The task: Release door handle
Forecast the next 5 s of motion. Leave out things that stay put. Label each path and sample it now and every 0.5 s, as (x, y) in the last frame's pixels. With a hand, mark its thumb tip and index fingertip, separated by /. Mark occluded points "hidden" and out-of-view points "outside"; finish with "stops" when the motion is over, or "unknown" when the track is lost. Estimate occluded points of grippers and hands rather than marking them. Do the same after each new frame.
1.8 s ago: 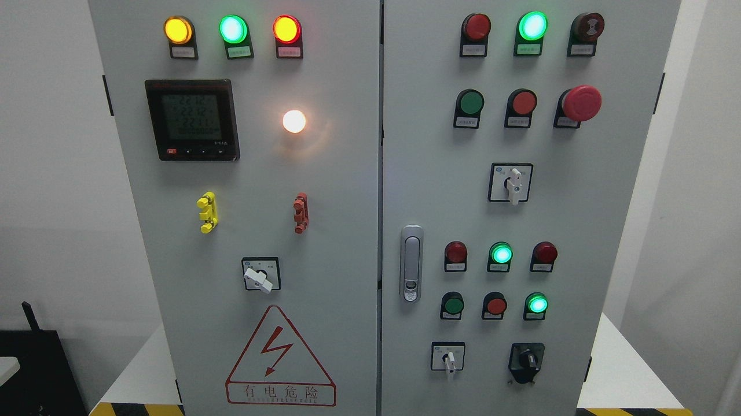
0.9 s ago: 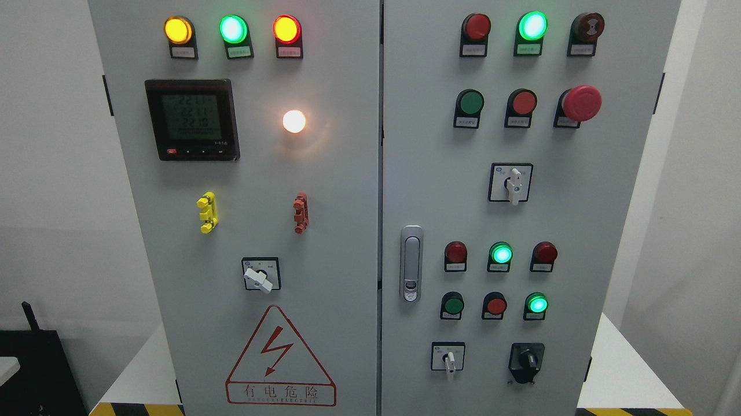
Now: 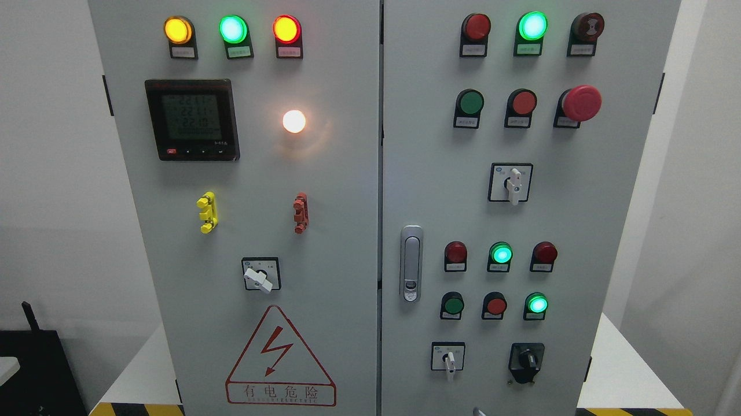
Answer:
right robot hand: (454, 415)/(476, 410) (452, 415)/(476, 404) (433, 415)/(458, 395) (418, 415)/(443, 381) (406, 415)/(431, 361) (394, 406)/(420, 340) (386, 392)/(412, 326) (383, 380)/(410, 315) (383, 370)/(411, 304) (385, 362)/(411, 298) (387, 357)/(413, 295)

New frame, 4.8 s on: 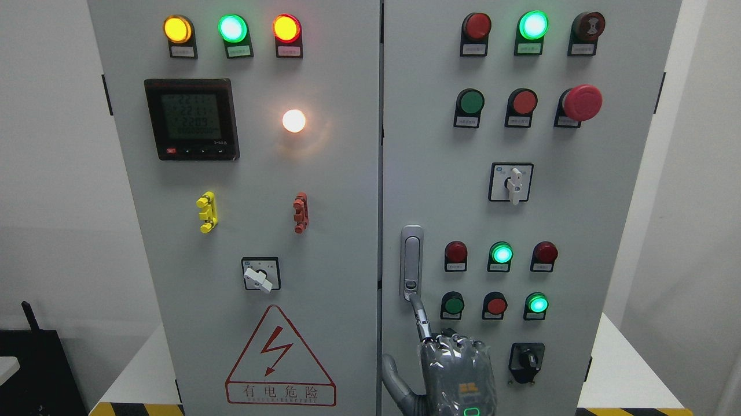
right robot hand: (387, 357)/(413, 296) (387, 356)/(413, 295) (387, 355)/(413, 294) (387, 355)/(412, 295) (386, 359)/(412, 296) (386, 361)/(411, 298) (386, 362)/(411, 298) (386, 358)/(412, 297) (383, 366)/(410, 304) (380, 374)/(408, 311) (376, 384)/(399, 332)

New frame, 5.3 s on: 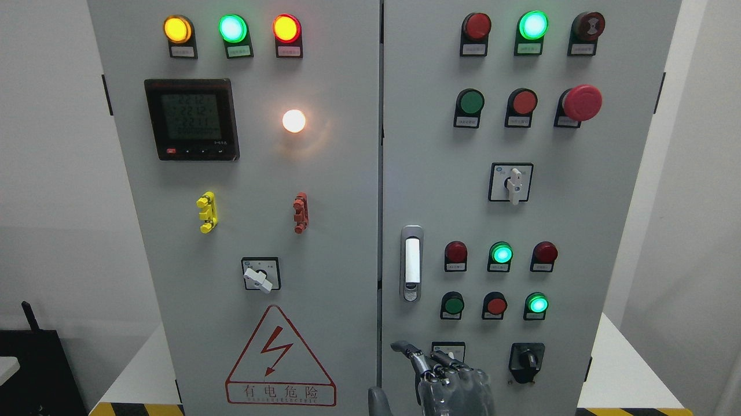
right robot hand: (374, 389)/(394, 346) (381, 402)/(407, 385) (388, 409)/(421, 408) (395, 405)/(431, 405) (395, 398)/(434, 401) (392, 382)/(433, 392) (392, 360)/(435, 376) (393, 354)/(436, 371) (394, 351)/(437, 369) (388, 343)/(430, 361) (394, 334)/(434, 355)

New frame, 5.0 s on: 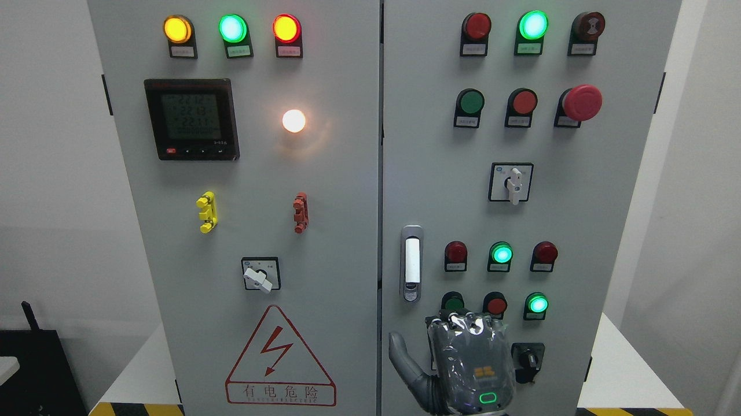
right robot hand: (394, 334)/(434, 355) (401, 326)/(439, 346) (401, 317)/(439, 337) (401, 307)/(440, 328) (400, 300)/(439, 321) (399, 297)/(438, 318) (398, 295)/(437, 316) (397, 293)/(437, 314) (396, 292)/(437, 313) (397, 288)/(437, 309) (397, 285)/(437, 306)

